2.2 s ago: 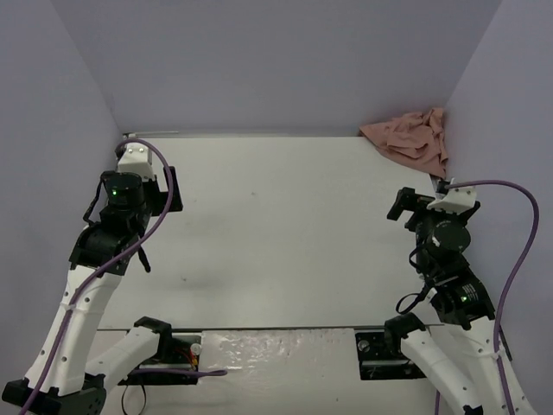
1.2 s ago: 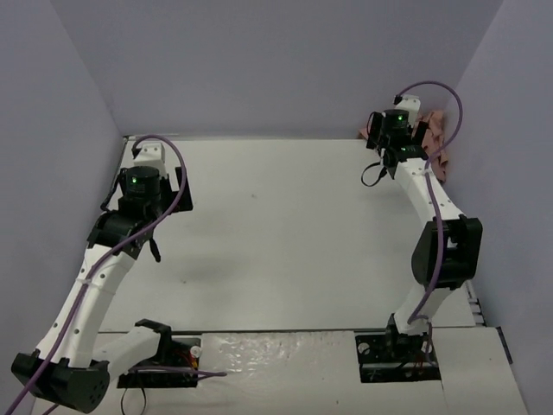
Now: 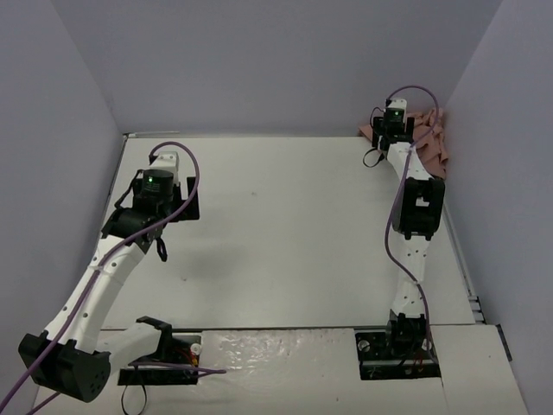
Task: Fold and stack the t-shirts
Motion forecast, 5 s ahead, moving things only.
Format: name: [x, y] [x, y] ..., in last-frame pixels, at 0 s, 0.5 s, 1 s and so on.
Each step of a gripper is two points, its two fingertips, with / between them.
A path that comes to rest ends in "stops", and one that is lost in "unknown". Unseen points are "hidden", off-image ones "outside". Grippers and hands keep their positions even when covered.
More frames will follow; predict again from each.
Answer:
pink printed t-shirt: [413, 141] [413, 141] [413, 141] [412, 140] [350, 129] [274, 175] [252, 238] [259, 240] [259, 240] [259, 240] [260, 227]
robot's left gripper: [156, 207]/[192, 205] [159, 209]/[195, 208] [161, 211]/[197, 210] [161, 212]/[197, 212] [152, 186]/[190, 183] [134, 179]/[176, 176] [161, 211]/[198, 210] [209, 226]/[231, 226] [223, 225]/[240, 225] [230, 224]/[236, 224] [228, 205]/[231, 205]
robot's right gripper: [382, 142]/[403, 143] [384, 141]/[399, 141] [390, 139]/[400, 139] [391, 145]/[393, 145] [318, 65]/[321, 64] [335, 62]/[338, 61] [351, 193]/[354, 193] [347, 197]/[349, 197] stops

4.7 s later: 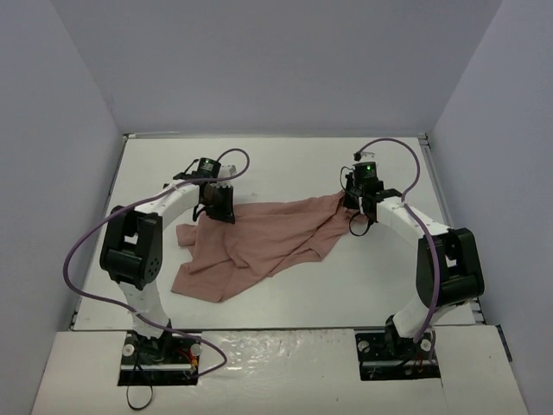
pink printed t-shirt: [259, 239] [261, 218] [262, 142] [259, 148] [273, 212] [275, 248] [266, 244] [264, 241] [264, 241] [264, 225] [264, 208]
robot's left gripper: [232, 221]/[235, 221] [219, 187]/[222, 187] [153, 80]/[158, 81] [103, 97]/[109, 99] [118, 127]/[123, 129] [179, 161]/[183, 162] [164, 149]/[189, 149] [162, 176]/[192, 169] [182, 246]/[209, 237] [188, 214]/[212, 204] [189, 184]/[214, 174]
robot's right gripper: [346, 200]/[349, 200] [353, 187]/[356, 187] [397, 85]/[401, 85] [441, 76]/[447, 75] [456, 95]/[461, 93] [341, 151]/[344, 150] [310, 156]/[325, 148] [333, 168]/[355, 168] [335, 224]/[356, 228] [338, 191]/[356, 194] [342, 158]/[361, 161]

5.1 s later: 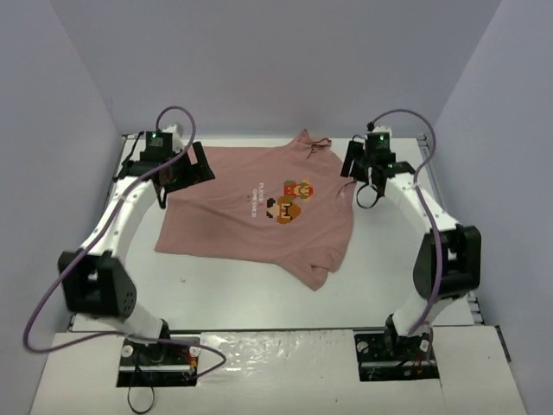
robot's left gripper: [190, 185]/[217, 177] [189, 236]/[217, 229] [190, 234]/[217, 227] [189, 236]/[216, 228] [187, 236]/[215, 229] [191, 236]/[219, 229] stops
robot's right gripper: [345, 171]/[364, 175] [339, 250]/[358, 258] [331, 255]/[345, 262] [340, 227]/[342, 228] [336, 216]/[351, 218] [344, 235]/[357, 238] [331, 248]/[335, 249] [312, 236]/[324, 236] [344, 233]/[355, 236] [348, 242]/[358, 246] [346, 241]/[354, 245]

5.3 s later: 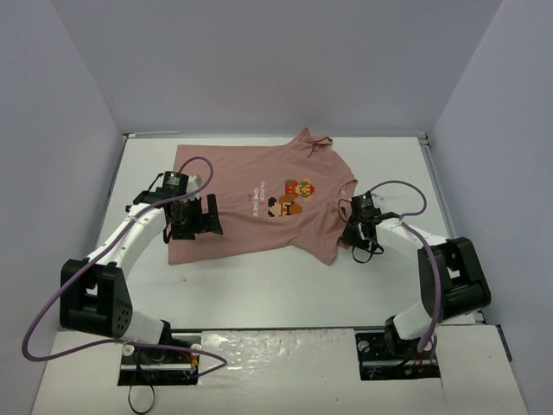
pink printed t-shirt: [262, 200] [263, 200] [264, 200] [265, 200] [267, 199] [270, 207] [268, 212] [268, 210] [271, 232] [272, 238] [272, 241]
robot's left gripper: [194, 237]/[221, 232] [185, 239]/[212, 232] [165, 263]/[189, 249] [171, 262]/[177, 258] [163, 235]/[166, 234] [164, 253]/[166, 251] [154, 227]/[171, 218] [193, 216]/[208, 212] [191, 240]/[204, 235] [186, 202]/[204, 196] [197, 207]/[213, 203]
robot's right gripper: [344, 240]/[351, 243] [354, 250]/[357, 251] [360, 241]/[363, 242] [364, 243]/[367, 243] [370, 237]/[373, 237] [371, 271]/[374, 271] [352, 229]/[370, 233] [335, 213]/[345, 215] [348, 238]/[358, 241] [346, 181]/[357, 183] [331, 191]/[340, 192]

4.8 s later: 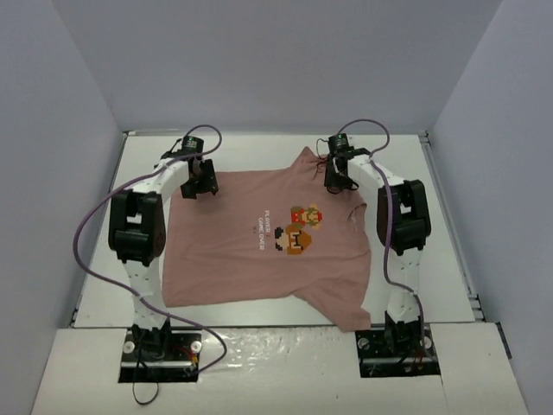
pink printed t-shirt: [272, 239] [273, 246] [273, 252] [273, 252] [273, 252] [273, 251] [273, 248] stops
robot's left gripper: [196, 200]/[213, 196] [193, 224]/[210, 219] [189, 221]/[207, 215] [187, 219]/[205, 214] [184, 226]/[203, 222] [183, 229]/[202, 225] [181, 235]/[200, 232] [182, 227]/[201, 224] [197, 207]/[214, 204] [196, 204]/[213, 200] [197, 201]/[213, 197]
robot's right gripper: [331, 189]/[340, 190] [340, 210]/[350, 211] [340, 170]/[350, 172] [317, 186]/[331, 184] [318, 181]/[331, 177] [317, 179]/[320, 178] [309, 162]/[311, 161] [314, 161]/[327, 157] [335, 176]/[349, 175] [342, 186]/[344, 186] [347, 185]/[356, 186]

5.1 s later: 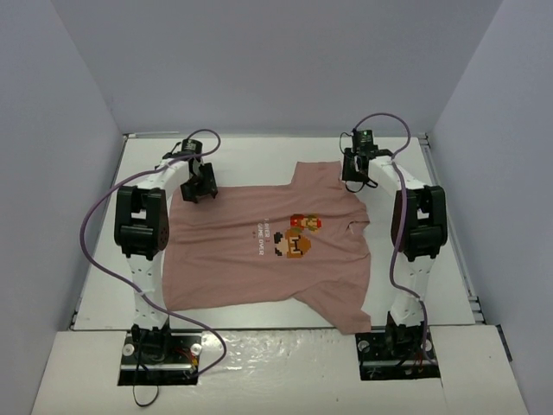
pink printed t-shirt: [274, 244] [273, 243] [271, 235] [268, 224] [268, 223] [272, 212] [277, 196] stops
robot's left gripper: [197, 201]/[213, 197] [194, 205]/[210, 200] [198, 188]/[214, 183] [198, 166]/[216, 162] [179, 229]/[208, 223] [187, 244]/[215, 239] [202, 209]/[227, 202] [159, 215]/[183, 201] [170, 232]/[189, 219] [180, 228]/[182, 227] [179, 230]/[181, 229]
robot's right gripper: [345, 179]/[354, 180] [317, 180]/[327, 181] [314, 171]/[324, 172] [320, 156]/[336, 158] [329, 231]/[348, 235] [328, 237]/[345, 242] [332, 190]/[348, 192] [351, 182]/[371, 186] [354, 225]/[373, 231] [351, 238]/[370, 244] [354, 253]/[371, 260]

